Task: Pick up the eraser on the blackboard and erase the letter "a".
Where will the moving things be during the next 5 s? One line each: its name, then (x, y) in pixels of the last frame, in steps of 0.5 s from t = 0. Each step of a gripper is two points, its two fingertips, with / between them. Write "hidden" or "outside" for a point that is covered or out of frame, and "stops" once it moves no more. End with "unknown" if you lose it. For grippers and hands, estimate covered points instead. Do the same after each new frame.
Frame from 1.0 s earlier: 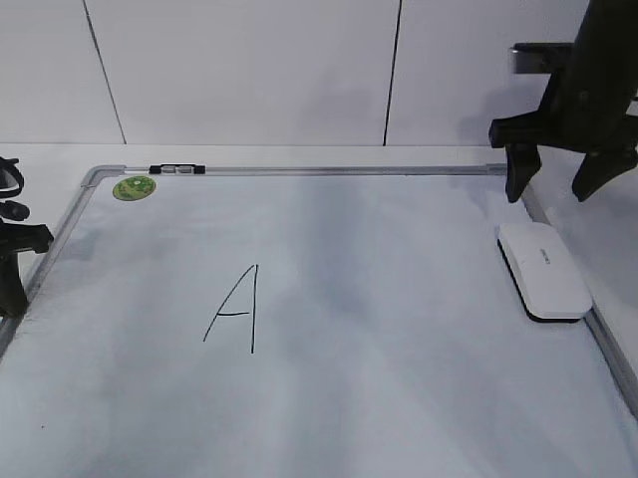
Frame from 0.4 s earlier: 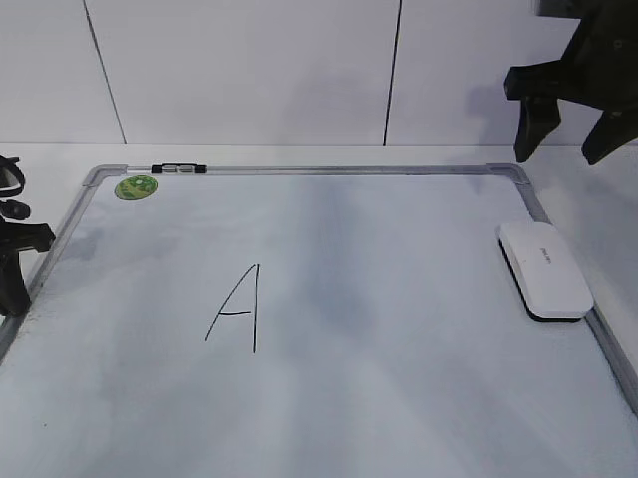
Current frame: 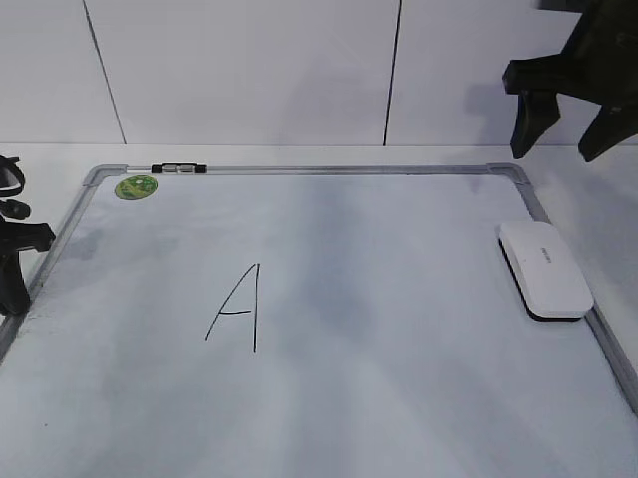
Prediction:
left gripper: (21, 316)/(9, 314) (24, 313)/(6, 315) (7, 231)/(1, 230) outside outside outside outside outside outside outside outside
right gripper: (517, 157)/(586, 160) (515, 157)/(584, 161) (520, 144)/(590, 148) (567, 70)/(636, 74) outside outside outside outside outside outside outside

